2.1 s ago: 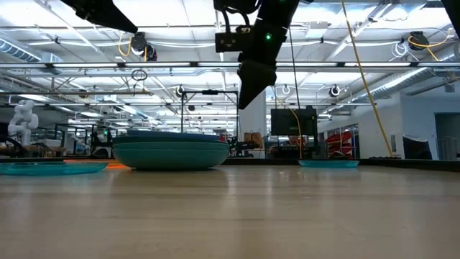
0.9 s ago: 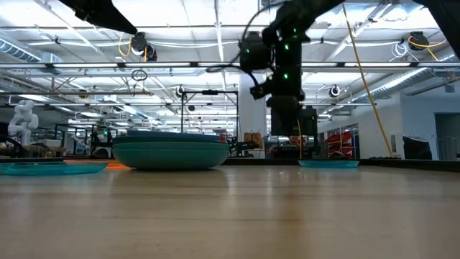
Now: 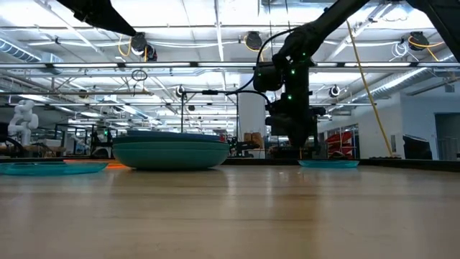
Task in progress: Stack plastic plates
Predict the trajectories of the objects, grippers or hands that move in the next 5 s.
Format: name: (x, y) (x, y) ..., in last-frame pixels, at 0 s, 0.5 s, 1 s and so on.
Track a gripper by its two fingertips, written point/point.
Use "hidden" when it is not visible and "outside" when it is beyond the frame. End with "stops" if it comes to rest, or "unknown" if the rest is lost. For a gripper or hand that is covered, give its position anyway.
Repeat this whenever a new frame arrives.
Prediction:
translucent teal plate: (328, 163) (328, 163) (328, 163) (327, 157) (296, 133) (227, 98) (200, 103) (191, 113) (187, 117) hidden hidden
robot's right gripper: (296, 150)/(301, 148) (299, 158)/(304, 155) (305, 169)/(310, 166) (307, 166)/(308, 166) (291, 128)/(291, 128) (226, 86)/(226, 86) (200, 99)/(200, 99) (199, 98)/(199, 98) (202, 102)/(203, 100) (203, 106)/(206, 105) (190, 92)/(192, 93)

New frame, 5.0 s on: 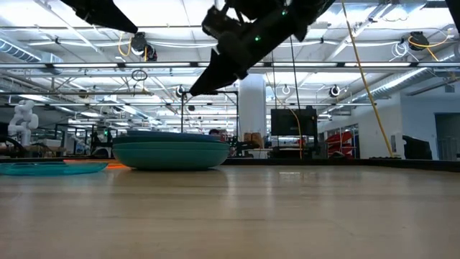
robot's left gripper: (138, 31)/(138, 30) (124, 63)/(125, 62) (64, 119)/(63, 118) (73, 155)/(74, 156) (63, 173)/(62, 174) (65, 112)/(58, 110) (68, 134)/(65, 134) (78, 146)/(76, 146) (88, 147)/(85, 148) (82, 160)/(78, 163) (87, 165)/(81, 166)
robot's right gripper: (190, 92)/(192, 93) (253, 80)/(251, 79) (273, 34)/(271, 35) (281, 40)/(279, 41) (281, 40)/(279, 41) (283, 43)/(280, 44) (284, 46)/(282, 46) (285, 47)/(282, 47) (285, 47)/(282, 48) stops

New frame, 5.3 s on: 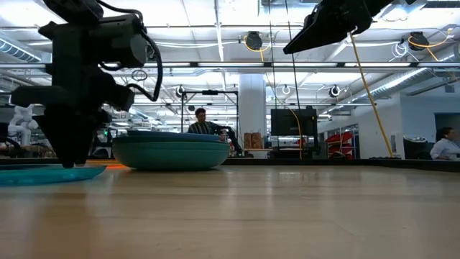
translucent teal plate: (39, 174) (38, 174) (38, 174) (37, 174) (37, 174) (52, 172) (50, 176) (57, 166) (82, 147) (113, 141) (145, 135)
robot's left gripper: (81, 166)/(70, 167) (85, 165)/(77, 167) (91, 164)/(85, 166) (92, 164)/(87, 165) (89, 167)/(83, 169) (87, 172)/(81, 173) (81, 172)/(81, 172) (94, 148)/(94, 148) (124, 96)/(124, 96) (163, 71)/(163, 71) (160, 96)/(160, 96)

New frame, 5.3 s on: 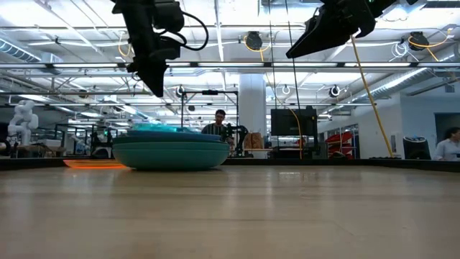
robot's left gripper: (160, 97)/(161, 97) (152, 99)/(154, 98) (124, 100)/(124, 100) (119, 105)/(119, 106) (91, 141)/(90, 143) (91, 154)/(88, 156) (90, 159)/(88, 161) (92, 158)/(90, 160) (95, 159)/(95, 159) (97, 158)/(94, 161) (100, 159)/(98, 163)
robot's right gripper: (290, 55)/(287, 55) (290, 55)/(287, 55) (290, 55)/(287, 55) (294, 60)/(291, 61) (293, 60)/(290, 61) (293, 60)/(290, 61) (293, 60)/(290, 61) (293, 60)/(290, 61) (293, 60)/(290, 61) (293, 65)/(289, 66) (292, 67)/(289, 67)

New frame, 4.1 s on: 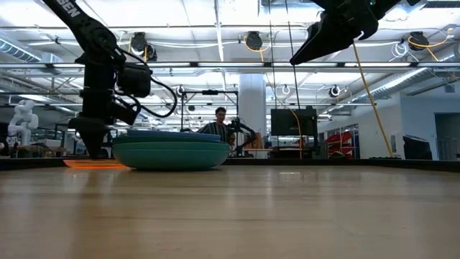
translucent orange plate: (98, 164) (98, 164) (98, 164) (98, 164) (98, 163) (97, 163) (95, 163) (99, 151) (122, 122) (150, 101) (178, 82)
robot's left gripper: (96, 159)/(95, 159) (99, 157)/(95, 161) (97, 161)/(95, 165) (95, 164)/(92, 168) (94, 163)/(92, 167) (93, 164)/(92, 165) (94, 161)/(94, 162) (96, 151)/(96, 151) (119, 116)/(119, 116) (154, 90)/(154, 90) (177, 67)/(177, 67)

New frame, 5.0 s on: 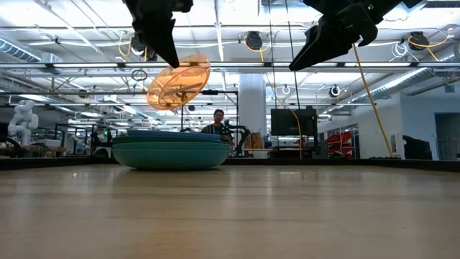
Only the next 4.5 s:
translucent orange plate: (178, 82) (177, 100) (176, 118) (178, 123) (178, 124) (175, 125) (174, 126) (172, 127) hidden hidden
robot's left gripper: (177, 67)/(177, 67) (174, 88)/(174, 88) (177, 114)/(177, 114) (177, 119)/(177, 119) (177, 119)/(177, 119) (177, 119)/(177, 120) (176, 120)/(177, 120) (177, 120)/(178, 121) (177, 118)/(179, 121) (172, 90)/(171, 93)

